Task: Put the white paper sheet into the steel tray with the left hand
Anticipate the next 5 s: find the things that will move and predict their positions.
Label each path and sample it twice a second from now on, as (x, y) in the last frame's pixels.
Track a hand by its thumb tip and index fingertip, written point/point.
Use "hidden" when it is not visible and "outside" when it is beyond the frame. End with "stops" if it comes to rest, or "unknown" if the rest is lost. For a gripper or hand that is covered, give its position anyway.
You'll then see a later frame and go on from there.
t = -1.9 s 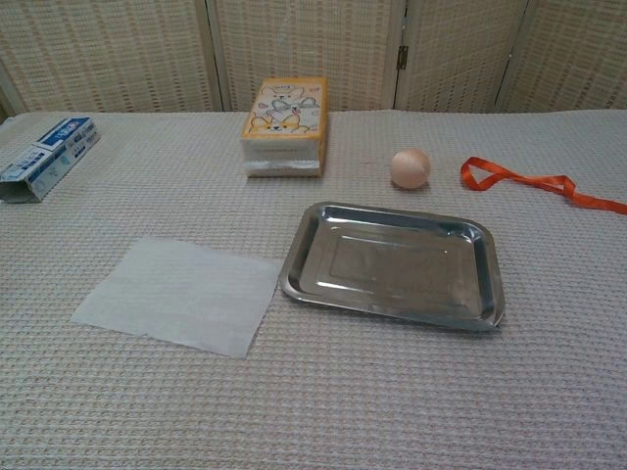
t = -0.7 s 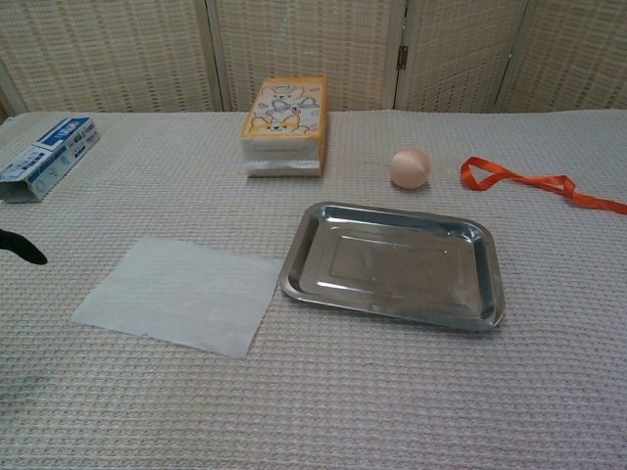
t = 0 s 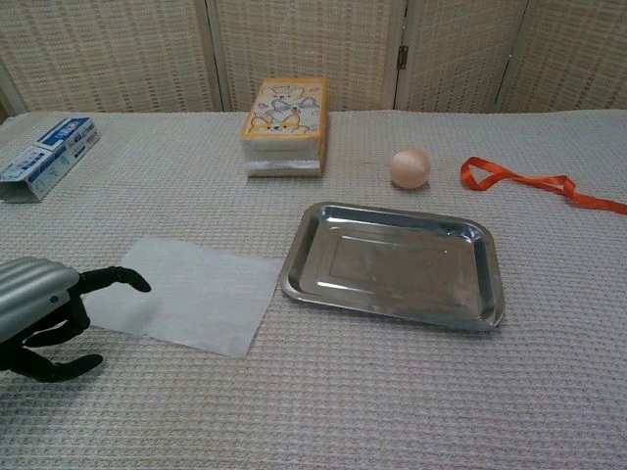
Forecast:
white paper sheet: (184, 295) (184, 295) (184, 294) (180, 304) (180, 283) (191, 242) (280, 240) (357, 283) (366, 276) (397, 283) (411, 261)
left robot hand: (101, 358)/(149, 290) (112, 347)/(153, 289) (122, 335)/(159, 293) (117, 334)/(138, 308) (119, 299)/(127, 283) (129, 252)/(134, 236) (214, 244)/(219, 227) (291, 283)/(299, 266) (315, 281)/(317, 267) (340, 293)/(342, 279) (361, 266)/(379, 229)

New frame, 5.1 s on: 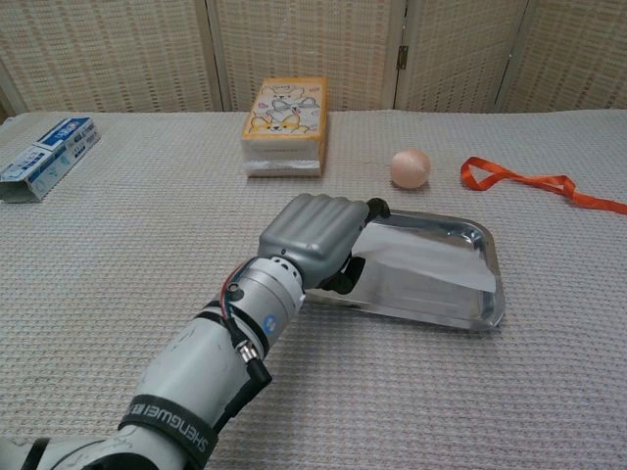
white paper sheet: (413, 255) (397, 227) (374, 258) (364, 262) (364, 262) (364, 262) (365, 263) (377, 268) (398, 272) (390, 275) (386, 272)
left robot hand: (364, 258)/(387, 216) (365, 258)/(386, 211) (362, 309)/(403, 197) (340, 296)/(383, 180) (295, 279)/(322, 253) (305, 284)/(333, 263) (302, 299)/(331, 275) (309, 316)/(340, 289) (329, 303)/(362, 279) (306, 283)/(342, 259) (298, 277)/(331, 256)

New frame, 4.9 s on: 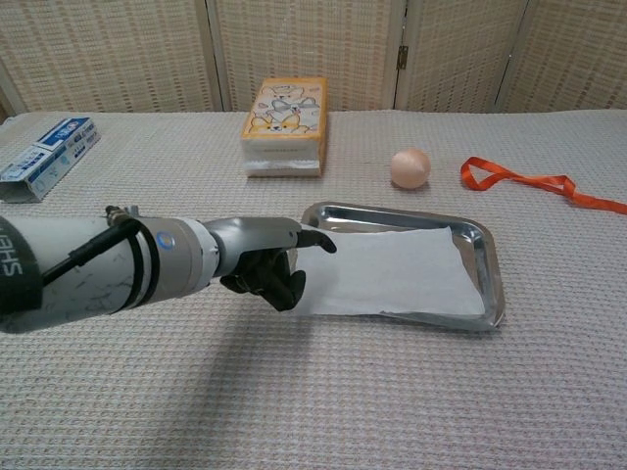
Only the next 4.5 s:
white paper sheet: (386, 272) (386, 272) (386, 267) (386, 262) (392, 263) (395, 262) (399, 263) stops
left robot hand: (301, 272)/(334, 252) (285, 297)/(317, 273) (290, 302)/(320, 279) (291, 302)/(321, 276) (298, 307)/(329, 279) (301, 305)/(331, 277) (310, 294)/(341, 268) (300, 261)/(337, 215) (285, 233)/(327, 166) outside

